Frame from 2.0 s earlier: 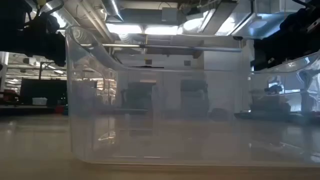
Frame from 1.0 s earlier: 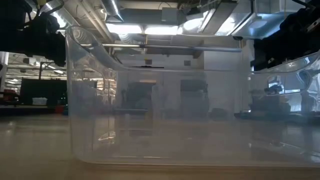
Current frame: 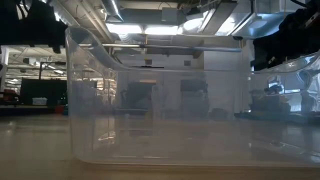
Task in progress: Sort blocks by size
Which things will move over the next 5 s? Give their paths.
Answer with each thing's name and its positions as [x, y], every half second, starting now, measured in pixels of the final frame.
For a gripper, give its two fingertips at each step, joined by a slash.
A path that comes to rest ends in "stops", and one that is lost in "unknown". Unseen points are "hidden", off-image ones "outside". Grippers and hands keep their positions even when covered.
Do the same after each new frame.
red cylinder block: [142, 114] [142, 114] [142, 114] [142, 114] [142, 114] [142, 114] [142, 114] [142, 114] [142, 114] [142, 114] [143, 107]
robot's left gripper: [88, 35]/[88, 35] [90, 47]/[90, 47] [113, 47]/[113, 47] [148, 59]/[148, 59] [158, 71]/[159, 71] [152, 83]/[159, 82] [150, 96]/[157, 95] [149, 99]/[156, 99] [150, 95]/[156, 96] [152, 102]/[157, 103] [154, 102]/[157, 102]
robot's right gripper: [254, 44]/[254, 44] [246, 39]/[246, 40] [226, 37]/[226, 37] [223, 41]/[223, 41] [223, 40]/[223, 40] [216, 46]/[218, 46] [213, 49]/[217, 50] [214, 53]/[218, 54] stops

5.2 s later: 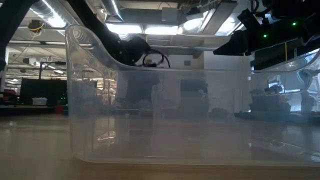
red cylinder block: [144, 104] [162, 76] [166, 80] [165, 92] [164, 95] [163, 98] [166, 115] stops
robot's left gripper: [155, 96]/[158, 97] [165, 66]/[168, 64] [165, 75]/[166, 74] [165, 81]/[167, 81] [165, 82]/[167, 81] [164, 82]/[167, 81] [157, 78]/[160, 77] [123, 60]/[129, 61] [101, 69]/[109, 73] [91, 82]/[99, 87] [84, 93]/[91, 99]

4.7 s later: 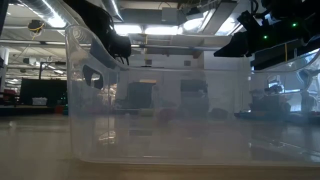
yellow block: [110, 112] [110, 112] [110, 112] [110, 112] [110, 112] [112, 105] [134, 78] [156, 63] [168, 87] [167, 100] [169, 114]
robot's left gripper: [89, 86]/[97, 92] [79, 98]/[87, 104] [81, 107]/[90, 112] [86, 107]/[94, 111] [87, 107]/[94, 111] [91, 106]/[95, 109] [122, 78]/[127, 79] [155, 60]/[159, 58] [165, 76]/[168, 76] [165, 81]/[168, 80] [163, 74]/[169, 73]

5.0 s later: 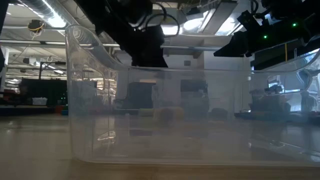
green cylinder block: [146, 112] [146, 112] [146, 112] [146, 112] [146, 112] [146, 112] [148, 105] [154, 91] [164, 76] [171, 67] [172, 73]
robot's left gripper: [163, 74]/[169, 73] [147, 70]/[155, 70] [139, 91]/[147, 92] [142, 103]/[149, 103] [141, 107]/[148, 108] [139, 110]/[142, 111] [142, 103]/[145, 104] [152, 77]/[155, 77] [160, 72]/[162, 72] [162, 70]/[164, 69] [162, 70]/[164, 69]

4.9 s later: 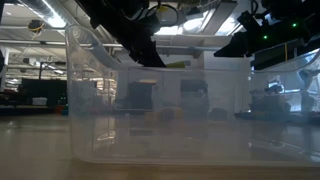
green cylinder block: [171, 67] [173, 97] [174, 114] stops
blue cylinder block: [71, 112] [71, 112] [71, 112] [71, 112] [71, 112] [71, 112] [71, 112] [71, 112] [71, 112] [78, 111] [84, 110]
robot's left gripper: [162, 70]/[164, 69] [161, 71]/[164, 69] [145, 58]/[148, 55] [114, 67]/[120, 68] [95, 70]/[103, 73] [87, 75]/[96, 80] [77, 88]/[89, 91] [71, 97]/[83, 100] [68, 108]/[79, 111] [68, 109]/[78, 112] [71, 110]/[77, 111]

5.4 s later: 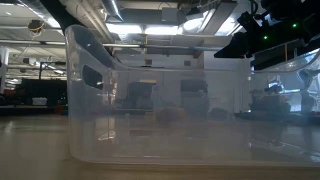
blue cylinder block: [89, 109] [120, 93] [153, 76] [178, 65] [190, 77] [195, 96] [199, 113] stops
robot's left gripper: [87, 105]/[93, 106] [118, 92]/[124, 91] [152, 71]/[156, 68] [177, 69]/[181, 65] [192, 70]/[196, 67] [197, 80]/[199, 80] [196, 79]/[201, 79] [173, 58]/[176, 57] [140, 61]/[143, 61] [125, 71]/[129, 72] [115, 84]/[121, 86]

